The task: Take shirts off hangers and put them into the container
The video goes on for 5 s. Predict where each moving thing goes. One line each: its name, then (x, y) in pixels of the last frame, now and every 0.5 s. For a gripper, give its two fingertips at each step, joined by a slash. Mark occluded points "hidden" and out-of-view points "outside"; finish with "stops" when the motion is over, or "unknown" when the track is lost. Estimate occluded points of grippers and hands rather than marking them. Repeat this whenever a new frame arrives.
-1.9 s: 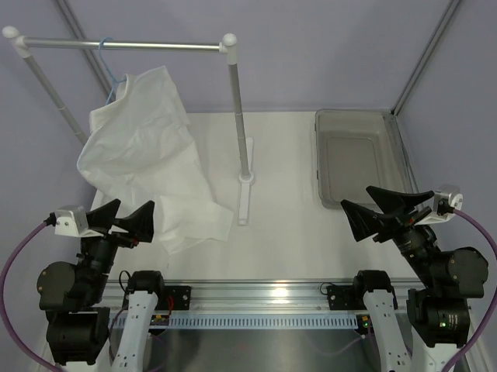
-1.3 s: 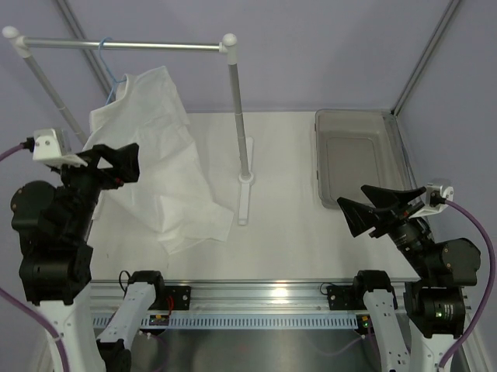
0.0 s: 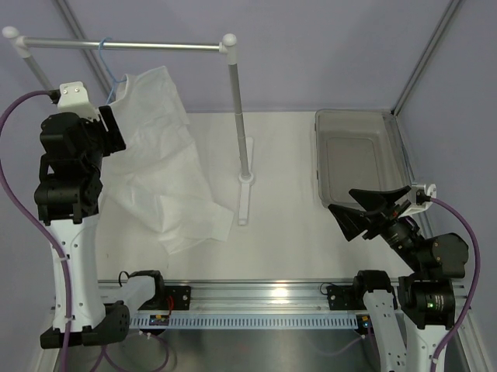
white shirt: (155, 163) (162, 159) (163, 155) (162, 153) (160, 158) (172, 172) (198, 193) (203, 198) (203, 199) (203, 200) (203, 203)
blue wire hanger: (126, 105) (129, 102) (127, 99) (123, 100) (122, 108) (147, 128) (193, 159) (199, 166) (199, 168) stops
white and silver clothes rack: (135, 122) (135, 123) (135, 123) (135, 123) (135, 123) (135, 122) (138, 124) (142, 128) stops
robot's left gripper: (86, 134)/(114, 128) (98, 139)/(113, 136) (118, 142)/(123, 141) (122, 142)/(122, 142) (117, 143)/(117, 143) (125, 173)/(126, 173) (175, 197)/(175, 197) (176, 204)/(176, 205) (175, 208)/(176, 208) (176, 208)/(176, 208) (165, 207)/(179, 215)
robot's right gripper: (332, 203)/(351, 189) (331, 205)/(351, 189) (331, 205)/(351, 189) (331, 205)/(351, 190) (331, 205)/(351, 190) (331, 202)/(350, 188) (320, 174)/(332, 161) (234, 165)/(250, 150) (197, 147)/(213, 131) (185, 150)/(191, 143) (189, 149)/(190, 148)

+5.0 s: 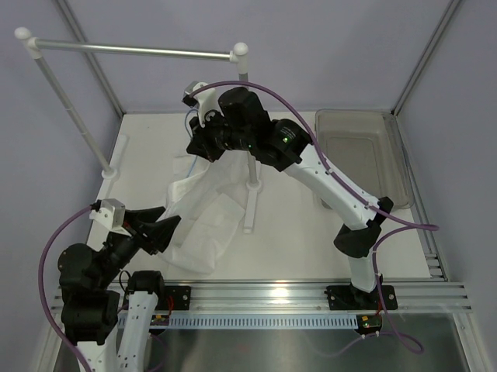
white shirt: (203, 204) (204, 202) (201, 200) (195, 198) (186, 202) (184, 201) (181, 201) (170, 207) (187, 198) (196, 200) (202, 205)
blue wire hanger: (200, 172) (202, 157) (199, 153) (198, 143) (190, 137) (185, 132) (183, 132) (179, 136) (187, 133) (191, 132) (195, 148)
robot's left gripper: (165, 208)/(179, 215) (164, 215)/(171, 218) (163, 218)/(167, 219) (160, 221)/(160, 221) (108, 239)/(108, 239) (133, 236)/(133, 236) (126, 247)/(126, 247) (93, 260)/(93, 260) (125, 244)/(125, 244) (147, 240)/(153, 237) (151, 234)/(160, 238)
robot's right gripper: (190, 148)/(190, 148) (195, 131)/(196, 130) (192, 126)/(192, 126) (195, 116)/(196, 115) (182, 112)/(183, 111) (181, 101)/(182, 101) (176, 102)/(176, 102) (174, 107)/(174, 107) (184, 102)/(185, 102) (184, 98)/(185, 98) (189, 121)/(190, 120)

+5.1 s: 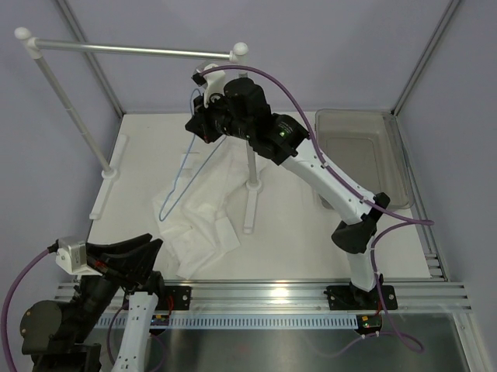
blue wire hanger: (196, 153) (193, 163) (188, 161) (187, 170) (173, 172) (152, 141) (131, 110) (128, 102) (130, 102) (134, 104) (141, 106)
robot's left gripper: (150, 234)/(160, 238) (147, 225)/(156, 228) (155, 213)/(162, 215) (156, 211)/(156, 211) (146, 214)/(146, 214) (112, 215)/(112, 215) (108, 168)/(108, 168) (115, 148)/(115, 148) (117, 152)/(121, 151) (106, 165)/(125, 163) (95, 190)/(116, 187)
robot's right gripper: (188, 126)/(189, 125) (184, 138)/(185, 138) (177, 136)/(177, 136) (175, 143)/(183, 136) (176, 182)/(199, 153) (294, 201)/(310, 173) (280, 245)/(297, 223) (278, 248)/(295, 227) (257, 246)/(277, 226) (202, 235)/(224, 216) (185, 181)/(207, 169)

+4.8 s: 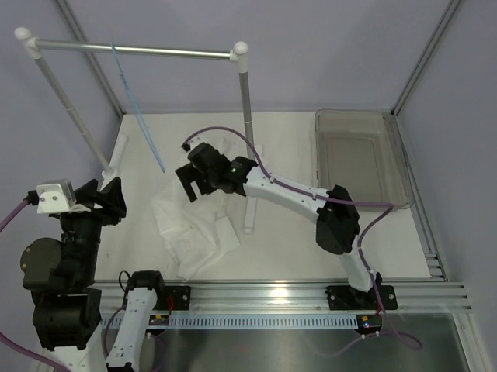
white shirt: (203, 206) (203, 206) (203, 206) (206, 208) (206, 218) (206, 228) (239, 223) (295, 207) (351, 191) (394, 135) (367, 132)
blue wire hanger: (137, 109) (147, 102) (133, 112) (142, 103) (136, 103) (131, 104) (130, 104) (134, 105) (137, 106) (137, 103) (133, 104)
robot's left gripper: (97, 179)/(117, 177) (100, 194)/(120, 192) (103, 197)/(123, 195) (104, 199)/(124, 198) (102, 206)/(122, 205) (99, 211)/(119, 209) (100, 219)/(118, 217) (103, 223)/(121, 221) (117, 212)/(132, 211) (139, 210)/(150, 209) (140, 209)/(152, 209)
robot's right gripper: (189, 194)/(213, 180) (190, 201)/(210, 188) (180, 200)/(199, 187) (186, 209)/(203, 197) (193, 204)/(200, 199) (205, 212)/(205, 212) (204, 206)/(204, 206) (261, 183)/(261, 183) (404, 113)/(404, 113) (464, 37)/(464, 37) outside

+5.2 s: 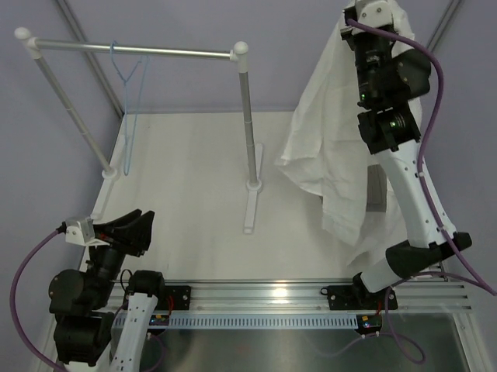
white shirt: (353, 132) (355, 85) (368, 84) (372, 92) (371, 96) (365, 94) (360, 110) (358, 129) (364, 137) (368, 149) (360, 162)
blue wire hanger: (131, 104) (134, 105) (137, 105) (142, 104) (141, 104) (136, 106) (133, 106) (135, 105) (139, 105) (137, 105) (133, 102)
robot's left gripper: (140, 209)/(151, 210) (147, 212)/(158, 213) (149, 203)/(159, 202) (155, 196)/(165, 196) (161, 195)/(169, 194) (159, 197)/(168, 197) (146, 211)/(155, 212) (144, 219)/(152, 221) (148, 219)/(156, 220) (147, 221)/(156, 222) (148, 228)/(156, 230)
robot's right gripper: outside outside outside outside outside (398, 0)/(398, 0) outside (406, 42)/(406, 42) (433, 32)/(433, 32) (400, 82)/(400, 82) (343, 122)/(343, 122)

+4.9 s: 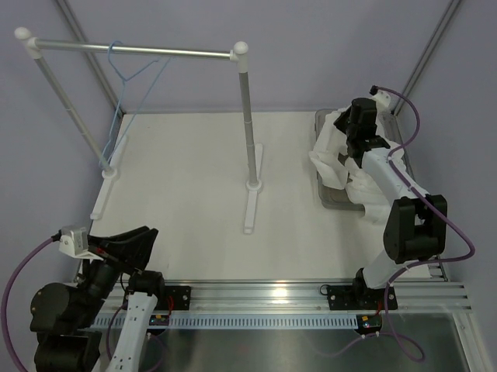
white shirt: (360, 162) (358, 165) (358, 165) (358, 165) (358, 165) (358, 164) (360, 144) (363, 117) (363, 94) (356, 148) (356, 159)
robot's left gripper: (147, 227)/(155, 228) (147, 234)/(155, 237) (150, 232)/(158, 234) (152, 231)/(161, 232) (147, 232)/(156, 234) (144, 232)/(153, 235) (150, 228)/(159, 229) (154, 222)/(163, 223) (155, 221)/(163, 221) (150, 223)/(158, 224) (148, 231)/(156, 231)
robot's right gripper: (343, 116)/(343, 116) (350, 141)/(361, 153) (366, 125)/(387, 145) (372, 161)/(395, 177) (363, 183)/(387, 194) (372, 183)/(372, 183) (371, 110)/(371, 110) (381, 37)/(381, 37) (402, 18)/(402, 18) (365, 106)/(365, 106) (356, 149)/(357, 149)

